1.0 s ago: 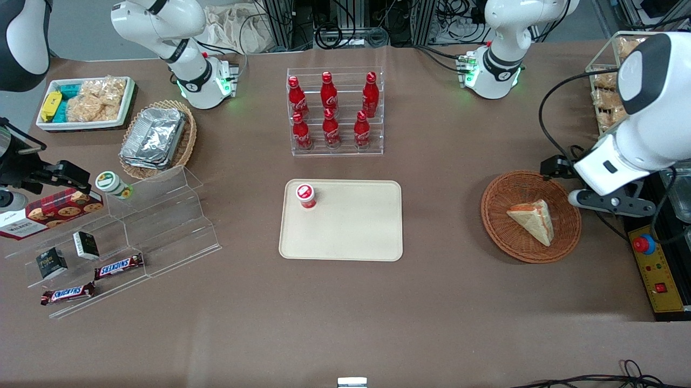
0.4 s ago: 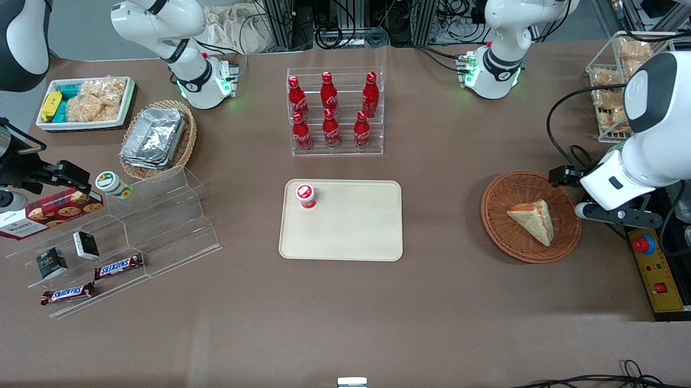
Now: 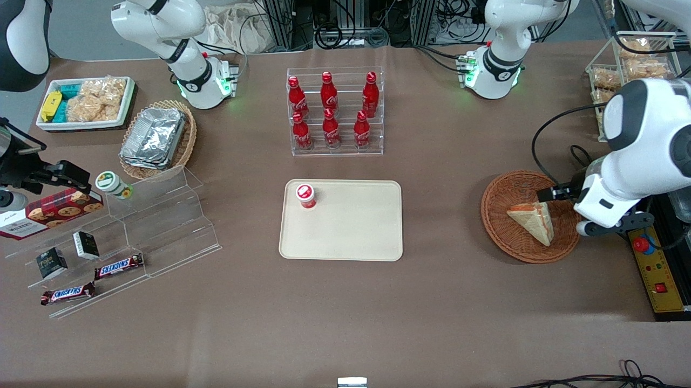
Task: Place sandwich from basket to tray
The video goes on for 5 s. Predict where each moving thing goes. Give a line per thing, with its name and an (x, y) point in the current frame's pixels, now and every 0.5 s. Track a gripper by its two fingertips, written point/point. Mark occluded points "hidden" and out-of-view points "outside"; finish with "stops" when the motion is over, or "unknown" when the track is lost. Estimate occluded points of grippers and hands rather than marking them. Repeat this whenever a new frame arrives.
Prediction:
triangular sandwich: (533, 221) (533, 221) (533, 221) (533, 221) (533, 221) (533, 224) (526, 223) (478, 222) hidden hidden hidden
gripper: (543, 201)/(580, 193) (535, 212)/(561, 196) (533, 217)/(553, 197) (539, 225)/(554, 203) (534, 230)/(546, 206) (537, 229)/(542, 219) (532, 223)/(536, 219) (482, 220)/(487, 218) (399, 222)/(404, 221) (385, 221)/(390, 220) (377, 223)/(399, 218)

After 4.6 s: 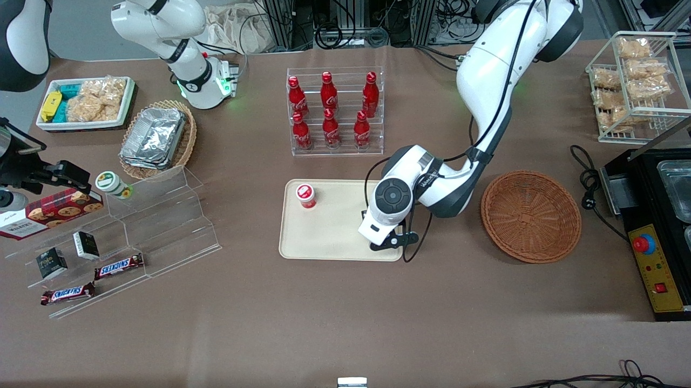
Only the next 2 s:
gripper: (383, 220)/(390, 218) (376, 226)/(403, 219) (405, 223)/(436, 214) (448, 192)/(483, 186) (517, 179)/(556, 182)

